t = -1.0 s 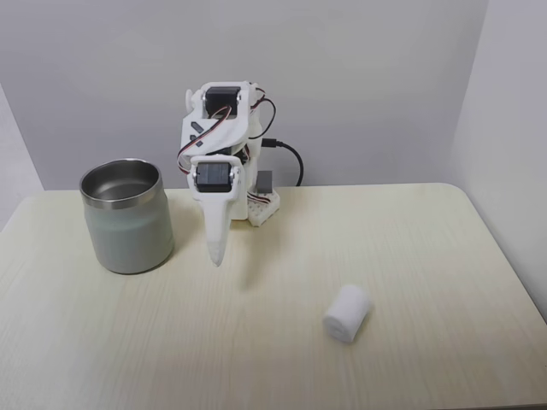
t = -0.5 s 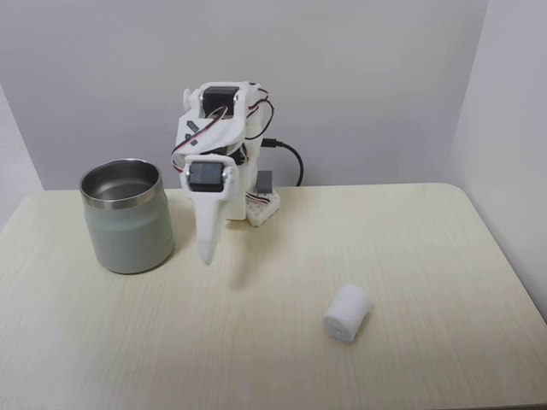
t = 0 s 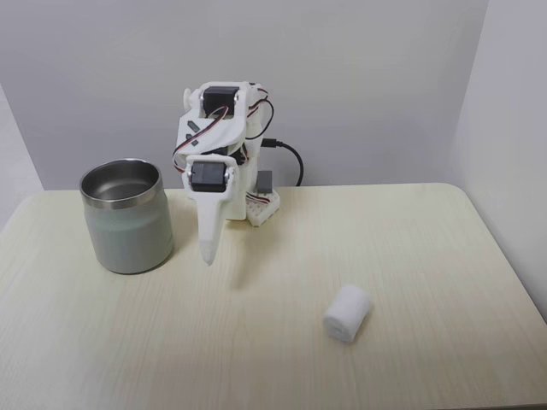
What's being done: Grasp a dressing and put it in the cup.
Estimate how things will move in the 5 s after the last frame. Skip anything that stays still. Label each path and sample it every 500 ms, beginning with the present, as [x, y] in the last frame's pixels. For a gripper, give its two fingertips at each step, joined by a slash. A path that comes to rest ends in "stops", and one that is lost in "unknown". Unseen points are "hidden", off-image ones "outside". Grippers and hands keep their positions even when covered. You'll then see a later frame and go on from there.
white gauze roll: [347, 313] [347, 313] [347, 313] [347, 313] [347, 313] [342, 308] [326, 251] [248, 174] [88, 119] [95, 129] [102, 157]
white robot gripper: [209, 265]/[210, 255] [219, 202]/[220, 193] [269, 196]/[258, 187] [354, 268]/[307, 253] [372, 324]/[323, 303] [362, 324]/[329, 308] [343, 264]/[318, 251] [259, 189]/[246, 176] [83, 139]/[98, 128] [91, 149]/[105, 139] [100, 174]/[111, 163]

